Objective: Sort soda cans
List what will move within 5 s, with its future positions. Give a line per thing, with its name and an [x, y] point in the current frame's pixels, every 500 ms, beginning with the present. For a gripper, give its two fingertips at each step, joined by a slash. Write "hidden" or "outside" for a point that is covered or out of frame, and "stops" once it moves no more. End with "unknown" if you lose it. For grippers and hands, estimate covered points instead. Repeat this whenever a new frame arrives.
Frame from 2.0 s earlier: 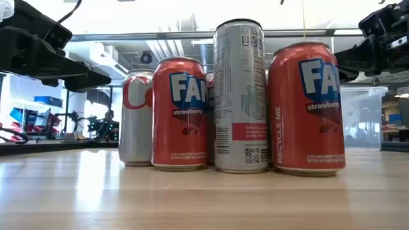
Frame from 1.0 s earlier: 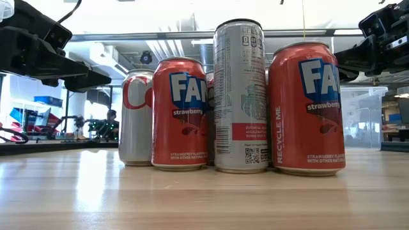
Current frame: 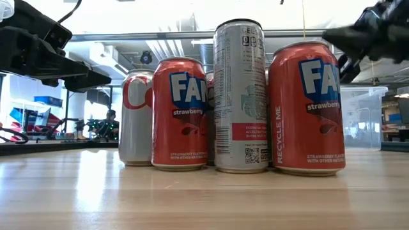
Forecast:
slim silver can: hidden hidden hidden hidden hidden hidden hidden hidden [302, 52] [302, 23] hidden
robot's right gripper: [321, 39]/[321, 40] [321, 43]/[321, 43] [309, 26]/[309, 29] [303, 22]/[307, 33] outside/[301, 26] [315, 24]/[300, 50] [306, 56]/[292, 70] [299, 86]/[290, 93] [305, 29]/[299, 40] [297, 17]/[306, 21] [295, 68]/[308, 68]

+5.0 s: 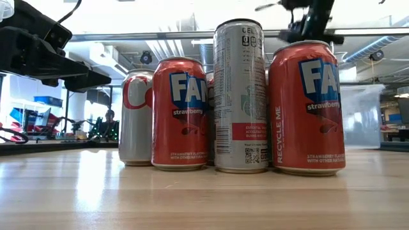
robot's left gripper: [109, 81]/[86, 72] [108, 81]/[86, 72] [108, 81]/[86, 72] [108, 81]/[86, 72] [108, 81]/[86, 72] [108, 81]/[86, 72] [110, 77]/[89, 62] [111, 72]/[90, 58] [111, 65]/[93, 39] [115, 70]/[115, 43] [114, 59]/[118, 34]
robot's right gripper: [295, 68]/[308, 68] [303, 97]/[317, 97] [304, 110]/[319, 108] [302, 82]/[315, 81] [295, 32]/[305, 40] [301, 59]/[303, 66] [298, 88]/[298, 89] [301, 85]/[295, 88] [302, 17]/[297, 36] [296, 64]/[316, 64] [286, 103]/[303, 102]

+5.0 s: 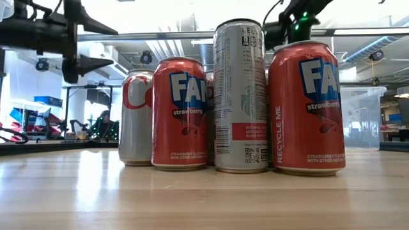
clear plastic bin: [349, 118] [341, 118] hidden hidden hidden hidden hidden hidden hidden hidden hidden
robot's left gripper: [114, 59]/[118, 34] [103, 40]/[117, 24] [82, 23]/[95, 10] [82, 22]/[91, 10] [85, 25]/[84, 9] [91, 30]/[81, 14] [88, 46]/[70, 27] [85, 52]/[62, 28] [79, 52]/[52, 25] [75, 49]/[44, 18] [61, 32]/outside
robot's right gripper: [286, 103]/[303, 102] [288, 106]/[293, 106] [266, 92]/[268, 92] [212, 97]/[214, 97] [190, 102]/[192, 103] [192, 103]/[197, 104] [191, 104]/[196, 106] [190, 105]/[195, 106] [190, 104]/[194, 105] [185, 102]/[189, 104] [181, 95]/[194, 100]

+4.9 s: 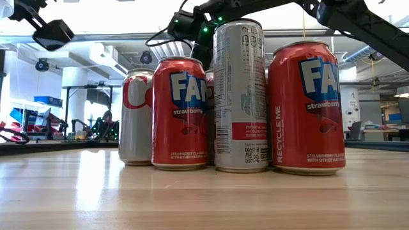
clear plastic bin: [5, 10] [5, 10] [5, 10] [5, 10] [13, 62] [24, 84] [58, 87] [84, 100] [104, 111] [119, 118] [126, 118]
robot's left gripper: [64, 40]/[28, 4] [38, 12]/outside outside outside outside outside [17, 71]/[17, 71] [79, 85]/[79, 85] [99, 106]/[99, 106] [109, 110]/[109, 110] [114, 113]/[114, 113]
robot's right gripper: [181, 99]/[192, 103] [180, 67]/[200, 75] [183, 46]/[204, 54] [189, 30]/[210, 38] [196, 10]/[215, 21] [197, 9]/[215, 19] [197, 8]/[215, 19] [195, 6]/[214, 17] outside/[230, 6] outside/[237, 8] outside/[236, 9]

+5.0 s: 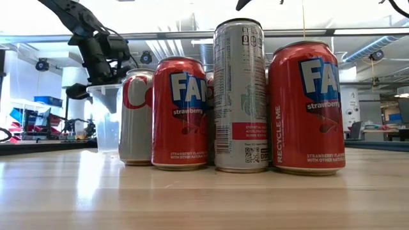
robot's left gripper: [114, 113]/[114, 113] [118, 114]/[118, 114] [115, 115]/[121, 113] [108, 116]/[114, 114] [113, 113]/[118, 111] [111, 112]/[116, 110] [113, 99]/[126, 94] [109, 59]/[120, 52] [80, 44]/[81, 30] [123, 25]/[121, 5] [149, 9]/outside
robot's right gripper: outside/[236, 9] outside/[237, 7] outside/[237, 7] outside/[237, 7] outside/[237, 7] outside/[237, 7] outside/[241, 9] outside/[254, 1] outside outside outside

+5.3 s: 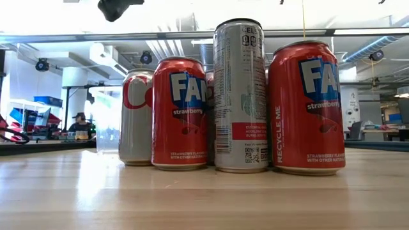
clear plastic bin: hidden hidden hidden hidden hidden [279, 7] [284, 22] [301, 57] [310, 94] [311, 110] [311, 117]
robot's left gripper: outside outside outside outside outside outside outside [151, 12]/outside [160, 9]/outside [175, 5]/outside outside
robot's right gripper: outside outside outside outside outside outside outside [305, 43]/[305, 43] [320, 82]/[319, 82] [322, 103]/[321, 103] [317, 105]/[316, 105]

